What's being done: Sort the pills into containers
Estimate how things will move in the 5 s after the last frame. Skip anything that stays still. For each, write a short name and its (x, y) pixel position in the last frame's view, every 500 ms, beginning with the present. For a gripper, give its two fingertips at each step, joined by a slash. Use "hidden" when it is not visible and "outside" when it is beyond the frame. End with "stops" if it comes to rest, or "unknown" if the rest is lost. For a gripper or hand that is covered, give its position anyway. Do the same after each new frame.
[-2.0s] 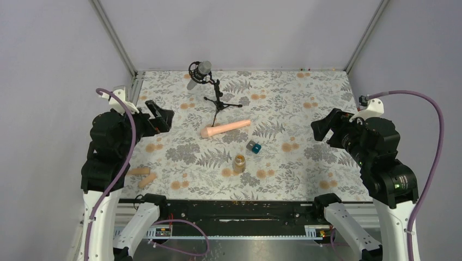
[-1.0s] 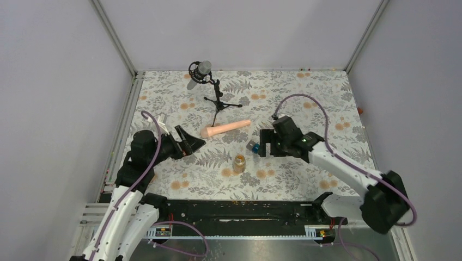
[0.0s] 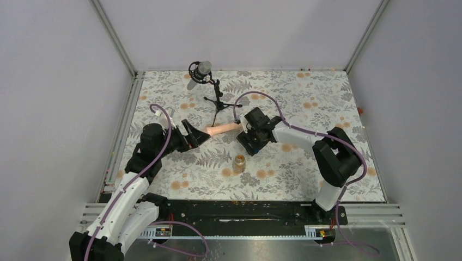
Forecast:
teal and grey pill box: (253, 147) hidden hidden (240, 138) (239, 138) (239, 139) (238, 139) (238, 140) (238, 140) (242, 139) (249, 146)
robot's left gripper: (197, 139)/(209, 135) (197, 139)/(210, 136) (202, 140)/(214, 136) (221, 139)/(230, 136) (230, 137)/(237, 135) (235, 135)/(237, 135) (232, 135)/(234, 135) (231, 135)/(233, 135) (231, 135)/(233, 135) (222, 135)/(234, 132) (209, 139)/(224, 135)
robot's right gripper: (249, 153)/(259, 144) (252, 154)/(259, 148) (250, 148)/(258, 143) (239, 142)/(246, 138) (237, 146)/(243, 142) (237, 147)/(243, 143) (239, 143)/(250, 137) (245, 139)/(254, 136) (241, 138)/(246, 136) (251, 137)/(251, 137) (262, 148)/(262, 148)

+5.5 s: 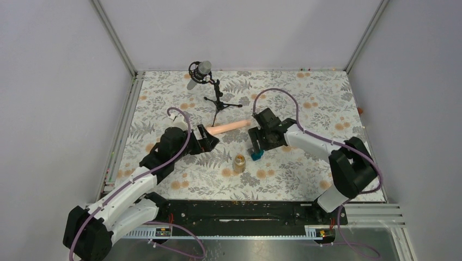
clear pill bottle: (239, 164) (239, 164) (239, 164) (239, 163) (242, 160) (245, 157) (242, 151) (240, 145) (238, 139) stops
robot's left gripper: (202, 142)/(218, 139) (195, 138)/(212, 136) (192, 140)/(210, 137) (193, 142)/(211, 139) (211, 142)/(226, 147) (240, 153)/(245, 169) (247, 158)/(249, 169) (242, 142)/(248, 150) (240, 140)/(246, 146) stops
robot's right gripper: (256, 151)/(270, 146) (238, 150)/(254, 143) (235, 160)/(245, 155) (237, 161)/(244, 157) (239, 157)/(247, 153) (248, 153)/(255, 149) (246, 155)/(254, 150) (235, 139)/(250, 136) (235, 132)/(246, 130) (236, 126)/(245, 125) (236, 128)/(244, 126)

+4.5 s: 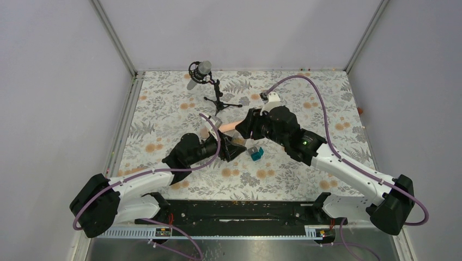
clear pill bottle: (238, 138) (238, 138) (241, 143) (240, 145) (237, 134) (240, 142) (243, 144) (240, 140) (245, 147) (244, 140) (242, 138)
robot's left gripper: (240, 141)/(246, 147) (240, 140)/(246, 146) (242, 145)/(246, 154) (244, 145)/(247, 155) (238, 135)/(245, 142) (242, 144)/(247, 153) (245, 146)/(248, 156) (242, 137)/(248, 145) (246, 147)/(248, 158) (244, 140)/(249, 149) (243, 137)/(248, 146)
robot's right gripper: (236, 126)/(245, 125) (236, 128)/(244, 126) (237, 136)/(242, 130) (236, 138)/(246, 125) (233, 124)/(243, 121) (236, 138)/(241, 131) (239, 136)/(252, 124) (238, 125)/(244, 124) (243, 143)/(248, 135) (239, 131)/(252, 127) (240, 130)/(248, 126)

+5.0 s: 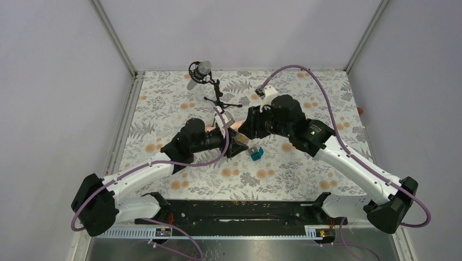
clear pill bottle: (242, 137) (245, 145) (244, 140) (245, 143) (245, 154) (245, 158) (237, 150) (246, 155) stops
orange bottle cap: hidden hidden hidden hidden (246, 142) (248, 136) hidden hidden (284, 154) stops
robot's left gripper: (243, 137)/(248, 146) (247, 148)/(249, 158) (246, 139)/(250, 148) (247, 144)/(251, 154) (249, 157)/(248, 169) (249, 161)/(246, 172) (238, 148)/(243, 157) (235, 151)/(240, 161) (237, 151)/(242, 160) (243, 149)/(247, 159) (247, 150)/(251, 160)
robot's right gripper: (240, 129)/(247, 126) (238, 146)/(248, 132) (241, 127)/(249, 125) (241, 136)/(247, 130) (242, 151)/(245, 142) (243, 143)/(245, 134) (278, 137)/(287, 137) (281, 149)/(290, 151) (278, 148)/(291, 151) (253, 145)/(264, 143) (247, 149)/(253, 146)

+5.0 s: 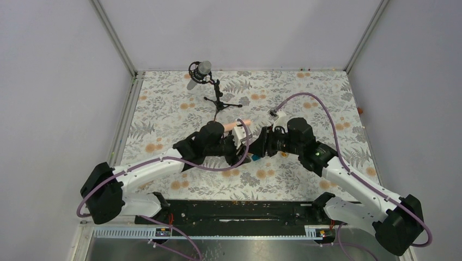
robot's left gripper: (247, 150)/(251, 160) (242, 137)/(251, 155) (245, 142)/(249, 152) (240, 146)/(245, 155) (238, 147)/(242, 157) (240, 149)/(243, 158) (242, 150)/(245, 160) (242, 150)/(245, 160) (242, 150)/(244, 161) (242, 150)/(244, 160) (236, 145)/(241, 155)
robot's right gripper: (247, 148)/(252, 146) (245, 144)/(251, 142) (243, 143)/(252, 141) (268, 133)/(284, 136) (283, 137)/(300, 142) (285, 139)/(302, 144) (286, 140)/(303, 145) stops

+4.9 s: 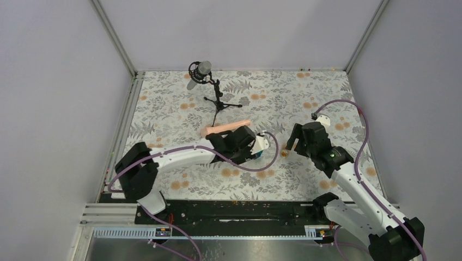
clear pill bottle: hidden (242, 136) (240, 132) (239, 129) (240, 131) (242, 141) (244, 147) (245, 151) (246, 154) stops
robot's left gripper: (238, 147)/(242, 157) (236, 132)/(244, 141) (230, 121)/(239, 131) (238, 126)/(245, 136) (239, 130)/(246, 140) (240, 138)/(247, 147) (242, 142)/(247, 152) (248, 146)/(251, 157) (247, 149)/(250, 160) stops
robot's right gripper: (289, 142)/(306, 147) (281, 148)/(298, 153) (279, 154)/(294, 157) (279, 153)/(291, 155) (281, 151)/(290, 153) (279, 146)/(288, 148) (268, 137)/(275, 136) (256, 143)/(262, 142) (255, 147)/(261, 145) (253, 147)/(259, 145) (253, 150)/(258, 148)

